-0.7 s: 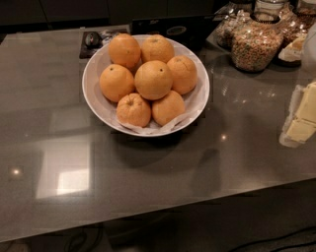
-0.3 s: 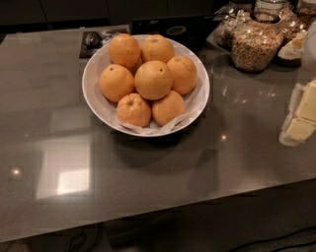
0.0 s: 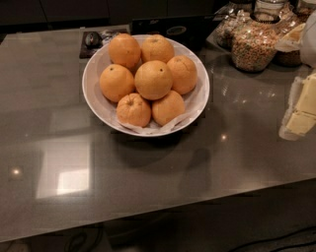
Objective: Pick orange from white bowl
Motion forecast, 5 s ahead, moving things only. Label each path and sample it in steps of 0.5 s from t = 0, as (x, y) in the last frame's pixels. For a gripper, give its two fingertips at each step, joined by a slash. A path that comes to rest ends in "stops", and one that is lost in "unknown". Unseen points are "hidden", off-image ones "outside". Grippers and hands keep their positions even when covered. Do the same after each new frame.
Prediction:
robot gripper: (286, 136)/(276, 47) (272, 128)/(262, 39) (249, 110)/(237, 25) (228, 95)/(213, 13) (217, 92)/(202, 9) (194, 85)/(178, 7) (182, 89)/(166, 15) (172, 94)/(157, 28) (166, 96)/(152, 37) (162, 97)/(150, 44) (161, 99)/(150, 51)

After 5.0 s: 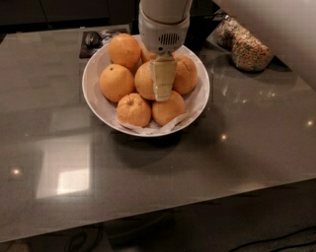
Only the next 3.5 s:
orange: (154, 80) (154, 80) (155, 79) (156, 77) (158, 76) (160, 67) (161, 58) (162, 53)
robot gripper: (161, 99)/(150, 51) (161, 101)/(149, 55) (161, 100)/(150, 56) (161, 97)/(152, 57) (162, 94)/(154, 57) (165, 90)/(154, 47) (168, 86)/(154, 38) (170, 83)/(155, 31)

